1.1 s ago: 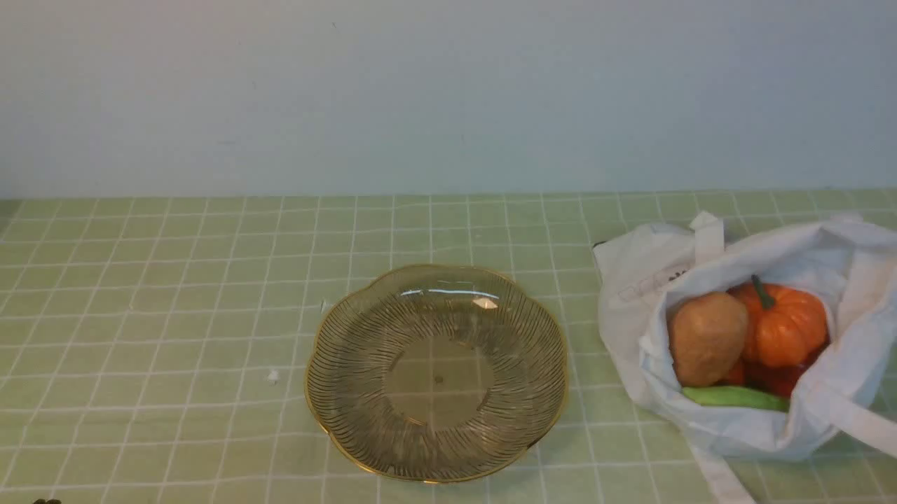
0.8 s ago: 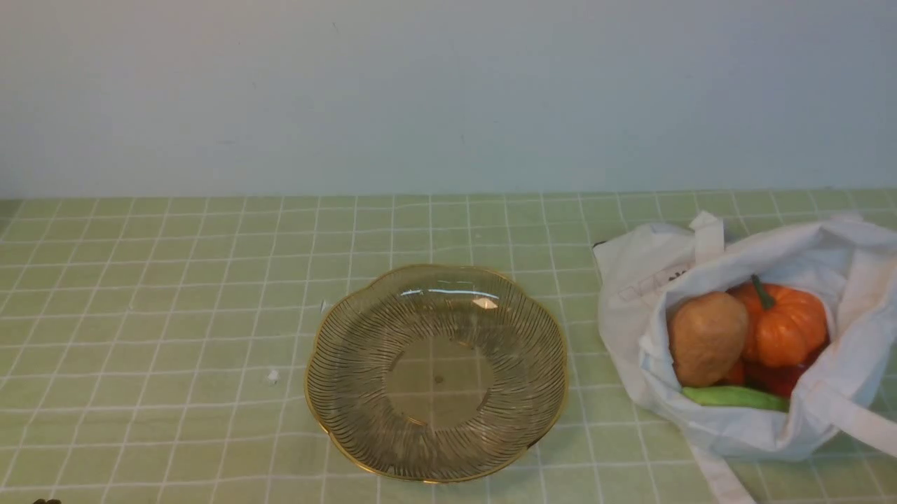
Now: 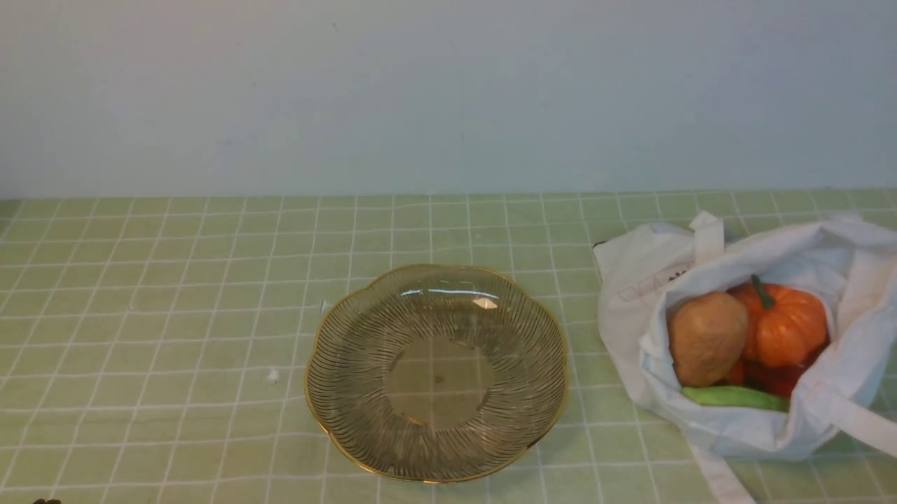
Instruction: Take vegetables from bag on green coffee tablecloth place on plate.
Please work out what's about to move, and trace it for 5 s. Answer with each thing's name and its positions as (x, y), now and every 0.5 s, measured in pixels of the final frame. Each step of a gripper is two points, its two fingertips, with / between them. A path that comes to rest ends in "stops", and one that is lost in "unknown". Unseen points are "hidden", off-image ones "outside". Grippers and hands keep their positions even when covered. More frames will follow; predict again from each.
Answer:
brown potato: (708, 339) (708, 339) (708, 339) (708, 339) (708, 339) (718, 339) (748, 339) (659, 328) (464, 307) (453, 337) (469, 352)
small orange pumpkin: (778, 325) (778, 325) (778, 325) (778, 325) (778, 325) (775, 327) (765, 335) (762, 342) stops
robot's right gripper: outside outside outside (856, 316)/(856, 316) (728, 302)/(756, 298) (691, 325)/(755, 318) (715, 337)/(766, 329) (694, 243)/(739, 241) (446, 291)/(491, 278) (435, 320)/(492, 303) (693, 112)/(715, 108)

